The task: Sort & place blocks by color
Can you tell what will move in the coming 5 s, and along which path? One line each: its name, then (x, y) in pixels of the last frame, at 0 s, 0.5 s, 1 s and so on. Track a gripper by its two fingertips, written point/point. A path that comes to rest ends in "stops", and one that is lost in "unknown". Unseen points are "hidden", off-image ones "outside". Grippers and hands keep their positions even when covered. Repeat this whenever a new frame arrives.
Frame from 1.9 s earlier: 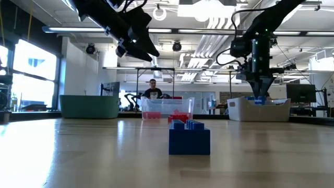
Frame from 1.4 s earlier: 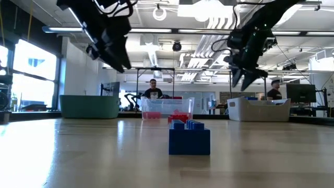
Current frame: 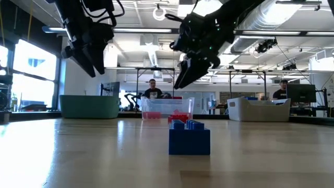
red brick: (174, 120) (174, 120) (170, 113) (158, 98) (168, 84) (175, 88) (170, 108) (167, 114) stops
robot's left gripper: (95, 77)/(103, 74) (96, 76)/(104, 74) (97, 76)/(104, 74) (98, 76)/(104, 74) (100, 75)/(105, 74) (105, 73)/(99, 74) (105, 70)/(91, 73) (98, 68)/(79, 70) (64, 71)/(32, 72) (14, 78)/outside outside
robot's right gripper: (180, 87)/(175, 88) (172, 110)/(167, 109) (178, 126)/(173, 125) (159, 104)/(158, 103) (163, 81)/(166, 81) (171, 90)/(175, 92) (165, 87)/(175, 92) (161, 69)/(170, 73) (153, 54)/(163, 59) (148, 51)/(159, 57) (146, 49)/(157, 56)

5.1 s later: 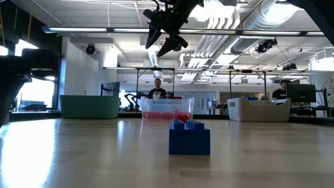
orange brick: hidden hidden (15, 116) (66, 92) (100, 81) (105, 83) hidden hidden hidden hidden hidden
robot's left gripper: outside outside (17, 121)/outside (66, 95)/(56, 97) (95, 83)/(92, 86) (98, 86)/(99, 88) (95, 85)/(98, 88) (98, 84)/(102, 87) (101, 84)/(105, 87) (106, 83)/(110, 86) (106, 83)/(110, 86)
robot's right gripper: (146, 49)/(157, 56) (148, 50)/(159, 57) (154, 55)/(164, 60) (165, 59)/(174, 62) (179, 63)/(187, 64) (180, 62)/(189, 65) (173, 62)/(184, 65) (173, 64)/(186, 67) (170, 88)/(186, 90) (172, 109)/(188, 108) (175, 121)/(189, 119)

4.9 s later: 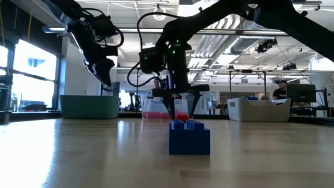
red brick: (183, 119) (182, 114) (177, 95) (172, 88) (171, 93) (162, 111) (158, 113) stops
robot's left gripper: (106, 83)/(110, 86) (106, 83)/(110, 86) (101, 87)/(106, 89) (107, 88)/(115, 85) (98, 86)/(105, 79) (59, 79)/(66, 64) (0, 68)/outside outside outside (13, 35)/outside outside
robot's right gripper: (174, 121)/(190, 119) (178, 124)/(184, 123) (170, 92)/(175, 93) (165, 86)/(168, 87) (165, 92)/(168, 93) (164, 93)/(168, 94) (167, 95)/(173, 97) (158, 83)/(165, 87) (151, 65)/(159, 70) (153, 65)/(162, 68) (154, 65)/(164, 69)

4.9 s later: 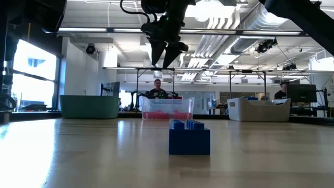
orange brick: hidden hidden hidden (20, 104) (59, 87) (92, 78) (95, 80) hidden hidden hidden hidden
robot's left gripper: outside outside outside outside (65, 89)/(67, 88) (98, 78)/(103, 78) (93, 82)/(99, 82) (93, 82)/(99, 82) (99, 83)/(106, 81) (104, 83)/(110, 80) (109, 81)/(114, 76)
robot's right gripper: (154, 65)/(163, 69) (154, 65)/(164, 69) (154, 66)/(164, 69) (155, 66)/(164, 69) (161, 70)/(167, 71) (164, 71)/(169, 74) (160, 68)/(165, 73) (162, 65)/(170, 72) (158, 53)/(171, 62) (157, 29)/(183, 41) (163, 38)/(198, 48)

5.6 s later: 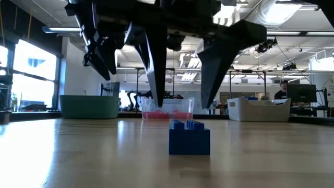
long blue brick: (189, 138) (189, 138) (183, 132) (182, 93) (181, 79) hidden hidden hidden hidden hidden hidden
robot's left gripper: (109, 80)/(115, 74) (110, 80)/(114, 76) (110, 79)/(113, 78) (110, 79)/(113, 78) (110, 79)/(113, 78) (115, 77)/(119, 75) (135, 66)/(141, 61) (150, 57)/(156, 49) (136, 33)/(141, 22) (109, 34)/(107, 20) (91, 43)/(83, 30)
robot's right gripper: (165, 102)/(207, 104) (168, 136)/(206, 134) (170, 132)/(186, 131) (180, 92)/(189, 90) (177, 80)/(181, 77) (224, 76)/(227, 73) (240, 85)/(245, 84) (241, 90)/(253, 88) (215, 64)/(226, 69) (201, 48)/(212, 55) (196, 41)/(206, 51)

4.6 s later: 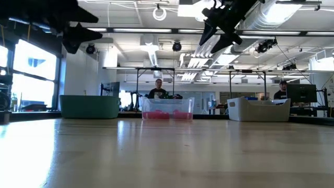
robot's left gripper: (104, 35)/(101, 21) (89, 48)/(82, 36) (86, 56)/(77, 46) stops
robot's right gripper: (200, 46)/(210, 53) (196, 40)/(206, 51) (208, 8)/(212, 20) (245, 8)/(245, 23) (258, 38)/(255, 53) (255, 51)/(252, 64) stops

